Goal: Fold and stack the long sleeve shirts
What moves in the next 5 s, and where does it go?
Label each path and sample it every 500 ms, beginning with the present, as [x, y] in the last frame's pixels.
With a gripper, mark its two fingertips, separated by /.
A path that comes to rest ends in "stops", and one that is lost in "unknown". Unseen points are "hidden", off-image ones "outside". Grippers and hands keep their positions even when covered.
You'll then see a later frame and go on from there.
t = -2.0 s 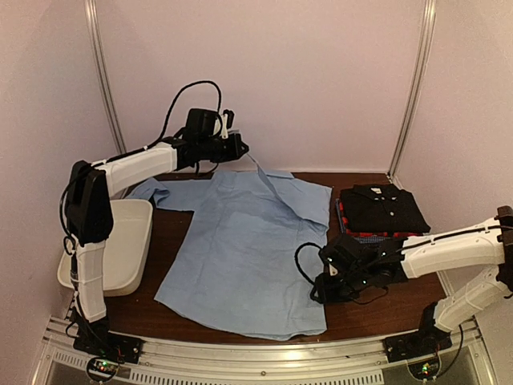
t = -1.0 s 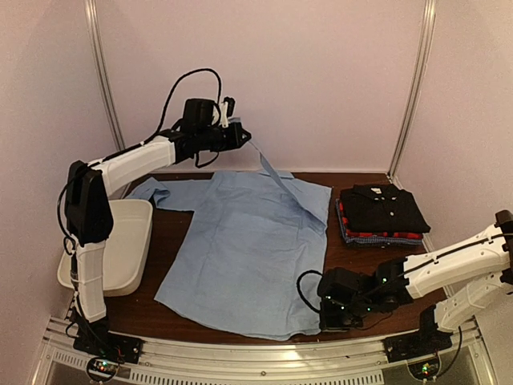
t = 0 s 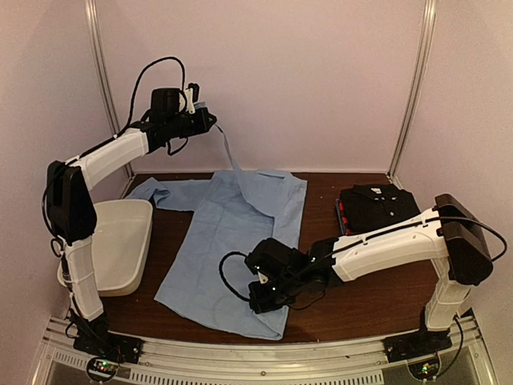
robot's left gripper: [216, 120]/[216, 120] [215, 127]/[215, 127] [225, 144]/[225, 144] [246, 193]/[247, 193] [262, 247]/[263, 247] [259, 256]/[259, 256] [252, 268]/[257, 271] [254, 273]/[262, 280] [248, 276]/[257, 283] [241, 268]/[255, 275] [234, 260]/[248, 261]
robot's right gripper: [251, 305]/[252, 305] [265, 251]/[279, 251] [295, 209]/[305, 213] [296, 206]/[306, 210] [293, 215]/[303, 219] [291, 227]/[300, 230] [287, 232]/[297, 234] [285, 237]/[295, 238] [274, 238]/[284, 238] [264, 244]/[275, 243] [259, 249]/[269, 248]

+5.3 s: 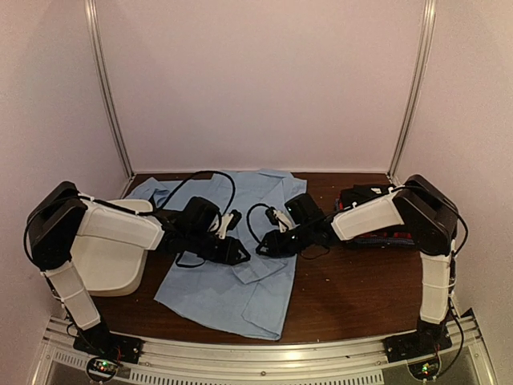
light blue long sleeve shirt: [229, 250] [229, 250] [229, 250] [229, 250] [229, 250] [229, 250] [229, 250] [232, 250] [241, 251] [247, 252] [248, 252]
robot's left gripper: [241, 258]/[250, 258] [234, 257]/[245, 257] [233, 261]/[246, 261] [249, 269]/[259, 271] [257, 282]/[267, 286] [269, 287]/[279, 294] [244, 248]/[258, 249] [210, 260]/[223, 258] [220, 269]/[234, 267] [227, 269]/[244, 267] [188, 195]/[204, 191]
robot's right gripper: [257, 251]/[267, 252] [255, 257]/[263, 257] [257, 265]/[263, 265] [262, 265]/[270, 264] [278, 250]/[289, 249] [284, 252]/[295, 251] [288, 242]/[298, 243] [266, 231]/[272, 233] [283, 231]/[288, 233] [301, 232]/[308, 234] [305, 208]/[315, 210]

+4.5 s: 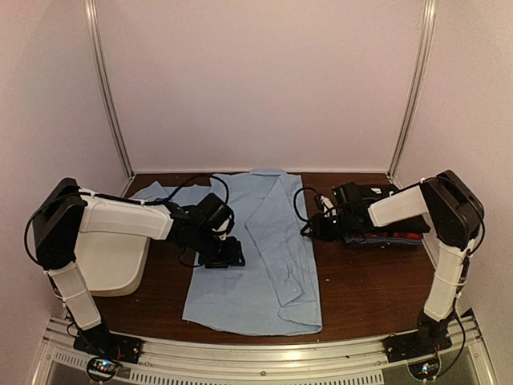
robot's left gripper: [227, 265]/[244, 263] [185, 192]/[201, 188] [157, 183]/[171, 178] [149, 194]/[166, 188] [159, 196]/[163, 195] [165, 171]/[166, 171] [207, 170]/[208, 170] [234, 208]/[248, 211] [216, 197]/[232, 196] [202, 209]/[216, 207] [205, 210]/[220, 208]
robot's right gripper: [302, 232]/[309, 234] [305, 207]/[315, 209] [308, 207]/[320, 210] [309, 208]/[322, 210] [308, 213]/[321, 214] [306, 215]/[320, 216] [307, 216]/[321, 218] stops

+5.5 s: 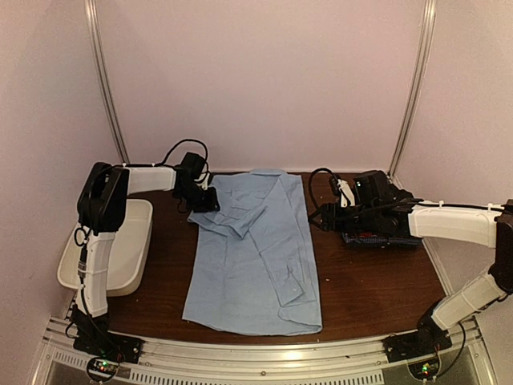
robot's left gripper: [212, 211]/[220, 209] [227, 204]/[228, 204] [256, 202]/[257, 202] [271, 217]/[271, 217] [282, 226]/[283, 226] [284, 226]/[285, 227] [284, 229]/[286, 230] [268, 226]/[277, 229] [206, 267]/[218, 268] [178, 304]/[189, 304] [182, 314]/[189, 314]
robot's right gripper: [308, 220]/[322, 221] [308, 219]/[322, 221] [294, 209]/[307, 214] [280, 206]/[293, 217] [278, 206]/[290, 219] [280, 214]/[291, 224] [284, 221]/[286, 222] [289, 219]/[289, 219] [288, 197]/[288, 197] [285, 179]/[285, 179] [282, 169]/[282, 169]

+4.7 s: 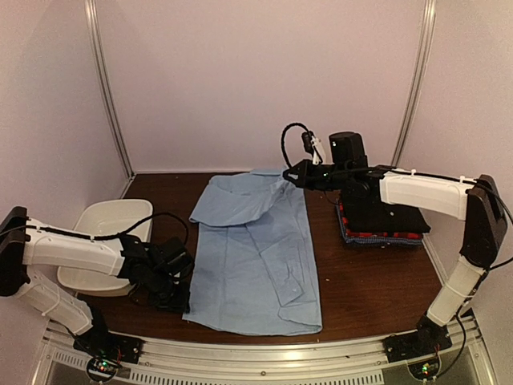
light blue long sleeve shirt: [253, 256] [254, 254] [255, 253] [262, 247] [269, 243] [275, 246] [276, 249] [276, 252] [275, 254] stops
robot's left gripper: [179, 310]/[189, 310] [184, 315]/[188, 315] [193, 301]/[193, 301] [221, 281]/[221, 281] [250, 296]/[250, 297] [254, 304]/[254, 304] [254, 305]/[262, 313] [261, 287]/[271, 295] [242, 251]/[254, 251] [235, 239]/[247, 237] [234, 228]/[246, 224]
robot's right gripper: [284, 175]/[284, 175] [280, 161]/[280, 161] [274, 140]/[274, 140] [293, 128]/[293, 128] [327, 118]/[327, 118] [335, 123]/[335, 123] [335, 123]/[335, 123] [329, 144]/[329, 144] [320, 166]/[320, 166] [305, 198]/[306, 197] [290, 231]/[290, 231]

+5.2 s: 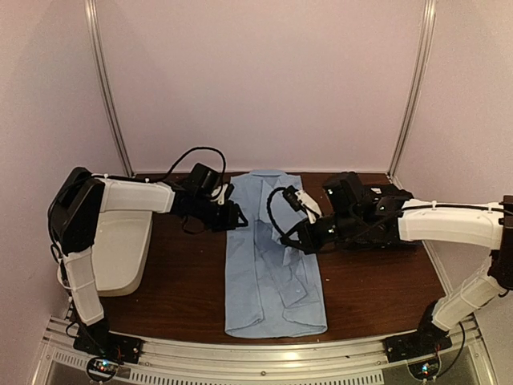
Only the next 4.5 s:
robot's left gripper: [235, 228]/[247, 224] [235, 228]/[247, 225] [242, 239]/[255, 233] [257, 230]/[260, 227] [263, 219]/[263, 218] [257, 225]/[257, 225] [248, 235]/[249, 235] [241, 236]/[248, 234] [225, 243]/[237, 241] [215, 258]/[226, 256]
robot's right gripper: [281, 241]/[282, 241] [260, 267]/[261, 267] [260, 253]/[260, 252] [261, 250]/[261, 250] [261, 251]/[262, 251] [258, 256]/[259, 256] [246, 272]/[248, 271] [237, 278]/[244, 274] [244, 286]/[253, 280] [246, 295]/[255, 286]

